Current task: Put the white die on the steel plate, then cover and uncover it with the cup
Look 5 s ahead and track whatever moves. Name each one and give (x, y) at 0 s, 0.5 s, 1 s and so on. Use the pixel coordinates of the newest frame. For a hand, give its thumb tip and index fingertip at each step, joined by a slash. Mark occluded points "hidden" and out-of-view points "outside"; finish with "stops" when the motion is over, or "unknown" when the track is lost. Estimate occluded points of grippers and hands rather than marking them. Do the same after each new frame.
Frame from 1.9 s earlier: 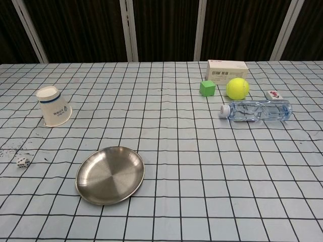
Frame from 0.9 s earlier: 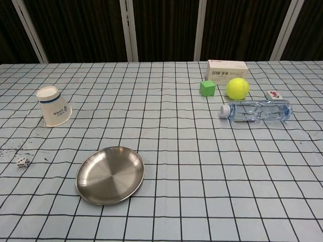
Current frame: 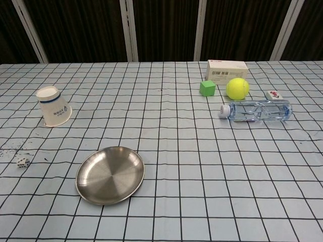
white die: (23, 162) (23, 162) (23, 162) (23, 162) (23, 162) (24, 162) (22, 162) (19, 161) (39, 147) (86, 147) (108, 160)
grey robot hand with orange thumb: outside outside (7, 166)/(20, 140) (12, 174)/(24, 148) (19, 169)/(27, 152) (23, 167)/(28, 153) (24, 167)/(28, 156) (22, 166)/(25, 156) (41, 153)/(44, 142) (88, 153)/(92, 142) (110, 166)/(113, 155)

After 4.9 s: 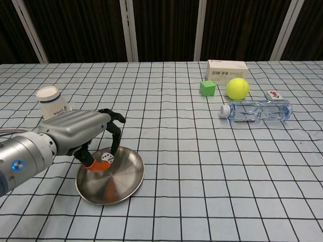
white die: (107, 158) (112, 165) (102, 169) (98, 171) stops
grey robot hand with orange thumb: (109, 165)/(113, 154) (113, 172)/(117, 161) (101, 173)/(108, 162) (97, 173)/(124, 125) (59, 133)/(88, 79) (50, 109)/(72, 60) (41, 104)/(59, 65) (34, 104)/(48, 74) (37, 106)/(52, 78) (43, 109)/(56, 82) (48, 110)/(62, 84)

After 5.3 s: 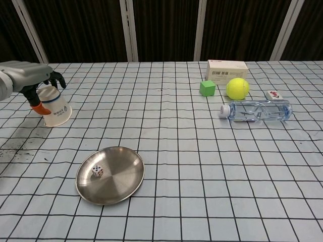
white paper cup with blue stripe: (54, 107) (52, 109) (51, 110) (45, 112) (42, 116) (45, 114) (68, 101) (93, 125) (101, 150) (105, 157) (114, 158)
grey robot hand with orange thumb: (50, 113)/(65, 87) (50, 110)/(62, 90) (47, 111)/(58, 92) (36, 112)/(48, 94) (32, 115)/(44, 98) (35, 113)/(45, 95) (55, 99)/(68, 80) (78, 120)/(98, 102) (88, 146)/(108, 127) (93, 154)/(113, 134) (102, 156)/(121, 136)

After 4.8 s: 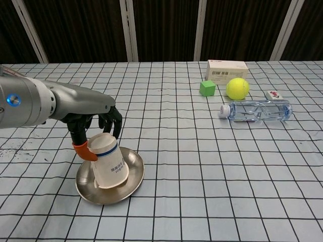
white paper cup with blue stripe: (108, 161) (121, 157) (125, 165) (115, 161) (110, 150) (113, 154) (115, 163) (104, 153) (111, 144) (102, 156) (98, 151)
round steel plate: (110, 175) (112, 175) (114, 174) (112, 172) (108, 167) (108, 167) (111, 171) (109, 169) (105, 159) (105, 162) (103, 163)
grey robot hand with orange thumb: (96, 159)/(115, 138) (109, 155)/(128, 135) (113, 166)/(134, 145) (102, 161)/(124, 141) (99, 150)/(118, 131) (102, 154)/(122, 135) (103, 162)/(124, 142) (93, 152)/(114, 133) (101, 145)/(120, 126) (89, 155)/(111, 136) (85, 151)/(107, 132)

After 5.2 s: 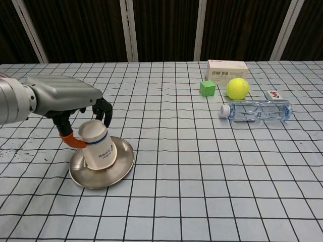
white paper cup with blue stripe: (97, 145) (120, 140) (108, 151) (102, 146) (115, 138) (118, 145) (93, 117) (69, 96) (59, 100) (37, 106) (39, 108)
round steel plate: (102, 162) (111, 153) (110, 159) (105, 159) (109, 153) (116, 154) stops
grey robot hand with orange thumb: (85, 146)/(106, 127) (110, 143)/(130, 124) (96, 152)/(116, 132) (90, 147)/(110, 128) (104, 140)/(123, 120) (104, 146)/(124, 125) (81, 117)/(97, 97) (60, 96)/(73, 77) (52, 99)/(62, 81) (31, 105)/(44, 88) (35, 108)/(60, 64)

